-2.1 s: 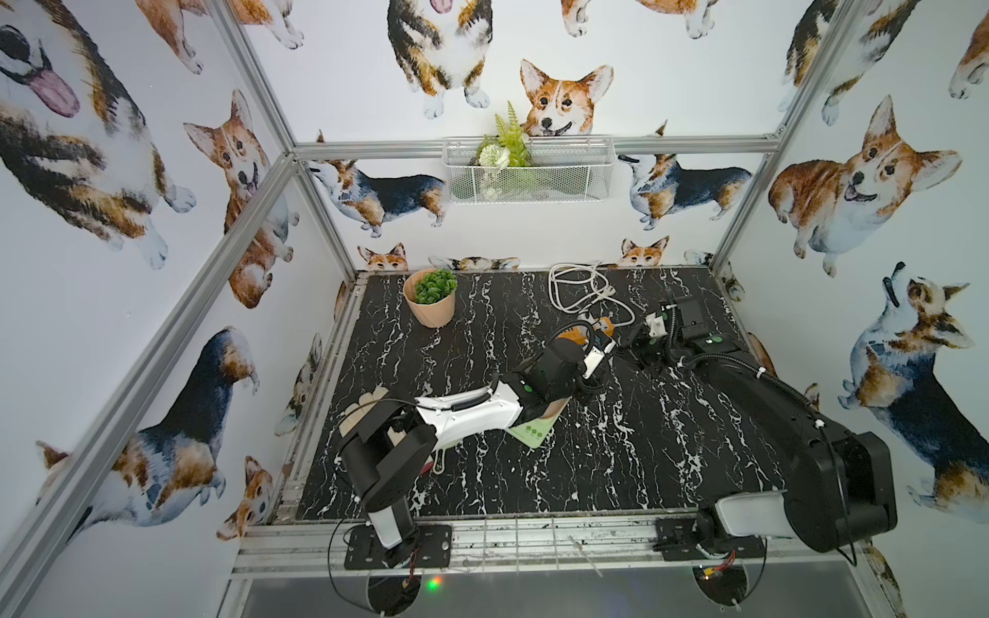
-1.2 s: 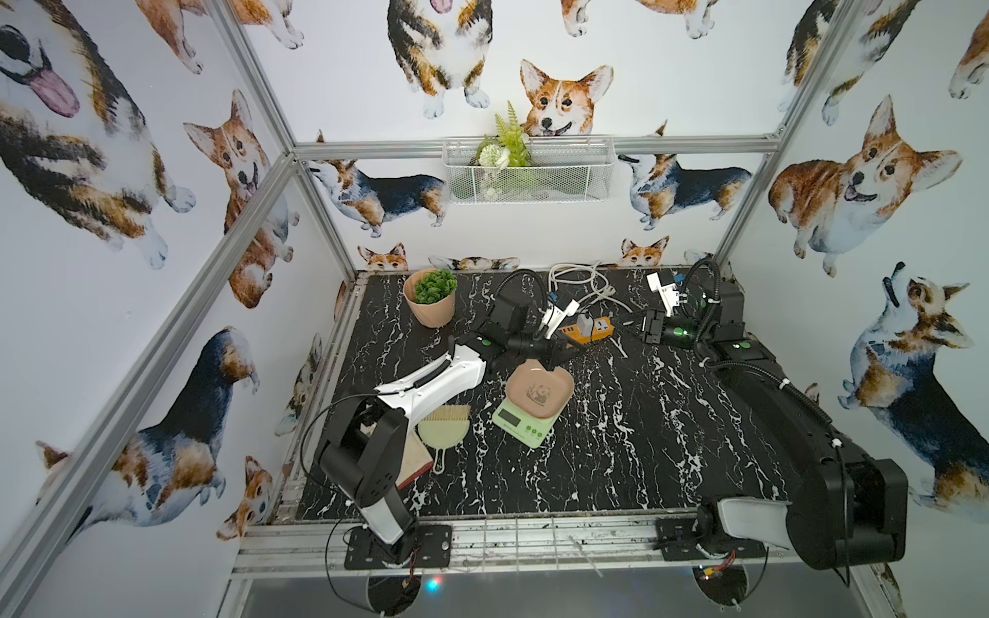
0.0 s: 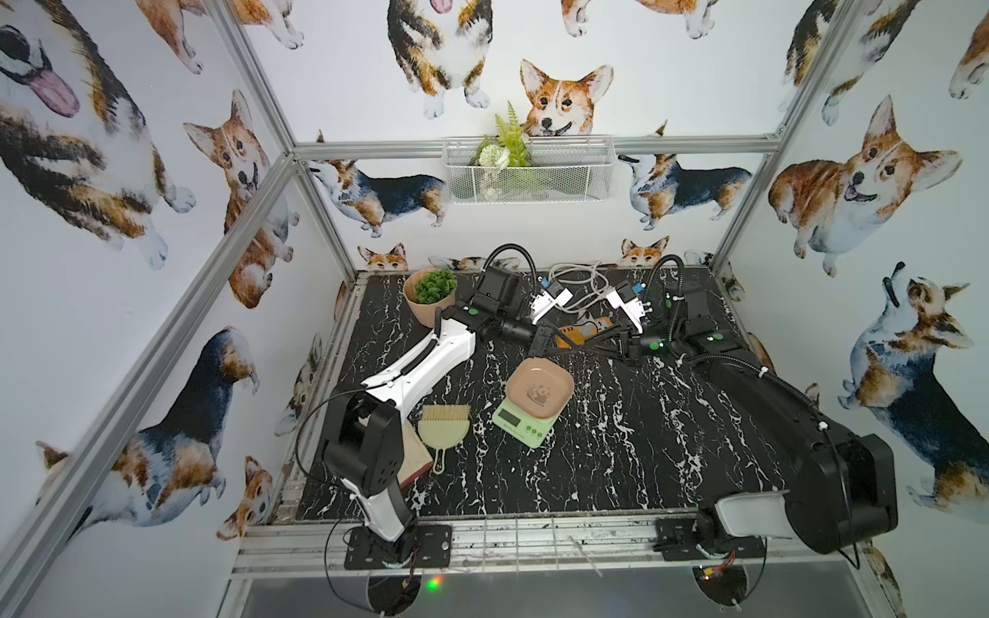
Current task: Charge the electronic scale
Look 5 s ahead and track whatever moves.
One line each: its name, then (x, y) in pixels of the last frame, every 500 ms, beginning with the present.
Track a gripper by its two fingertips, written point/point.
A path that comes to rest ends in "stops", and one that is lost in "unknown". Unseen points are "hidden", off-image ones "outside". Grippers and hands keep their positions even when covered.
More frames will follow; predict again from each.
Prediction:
green electronic scale with tan tray: (533, 402) (533, 402) (533, 402) (533, 402) (533, 402) (533, 402) (533, 402) (533, 402) (535, 396) (536, 374) (537, 348)
thin black charging cable: (592, 326) (591, 325) (591, 325) (592, 326) (594, 328) (598, 330) (603, 336) stops
left gripper: (576, 345)/(573, 351) (577, 344)/(575, 349) (579, 344)/(576, 349) (578, 345)/(575, 350) (573, 339)/(569, 347) (562, 337)/(556, 346) (531, 356)/(521, 366) (525, 372)/(516, 379) (521, 370)/(512, 376) (515, 353)/(509, 361) (512, 331)/(508, 340)
right gripper: (583, 341)/(584, 348) (581, 341)/(582, 347) (581, 341)/(583, 348) (585, 344)/(586, 349) (588, 347)/(590, 351) (591, 352)/(593, 357) (595, 367)/(596, 372) (594, 376)/(596, 381) stops

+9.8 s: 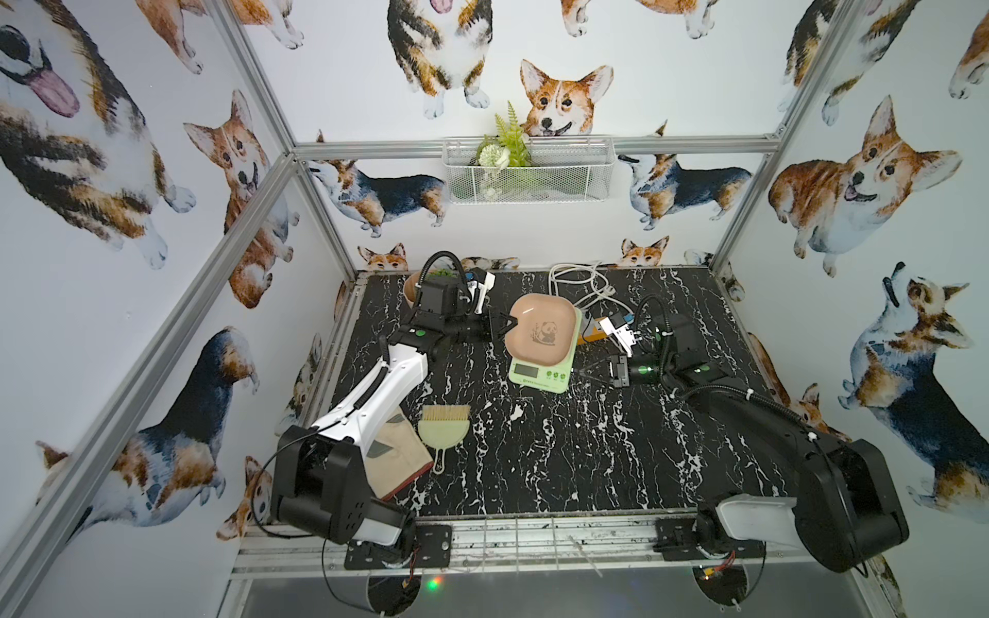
green electronic scale with tan tray: (544, 341) (547, 341) (547, 341) (551, 344) (548, 350) (535, 360) (524, 364) (521, 358) stops
left gripper: (518, 321)/(515, 331) (521, 321)/(516, 331) (522, 321)/(518, 331) (526, 324)/(521, 333) (524, 329)/(520, 338) (514, 340)/(510, 349) (505, 345)/(501, 354) (503, 341)/(498, 351) (506, 334)/(502, 344) (498, 330)/(492, 340) (470, 331)/(456, 336)
right gripper: (578, 368)/(579, 372) (579, 368)/(581, 372) (579, 368)/(581, 372) (585, 363)/(587, 372) (595, 360)/(598, 372) (609, 358)/(612, 371) (610, 359)/(614, 372) (610, 360)/(615, 374) (610, 360)/(615, 374) (613, 358)/(619, 372) (630, 349)/(638, 364)

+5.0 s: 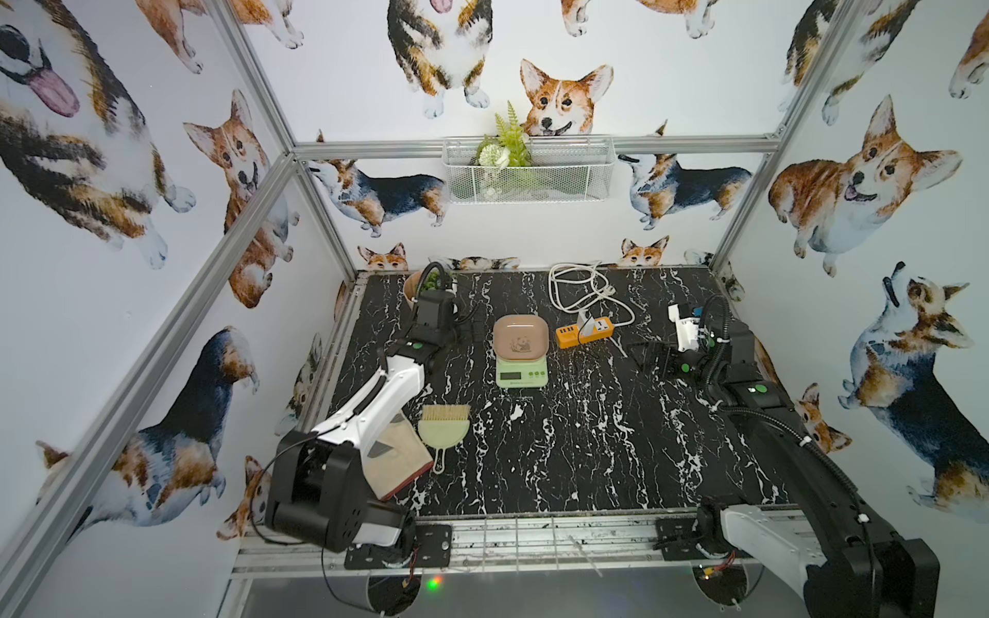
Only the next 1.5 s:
left gripper: (473, 328)/(460, 334) (423, 375)/(393, 375) (434, 375)/(386, 377) (439, 363)/(386, 366)
right gripper: (627, 348)/(635, 363) (668, 362)/(680, 372) (660, 377)/(688, 382) (657, 366)/(686, 371)

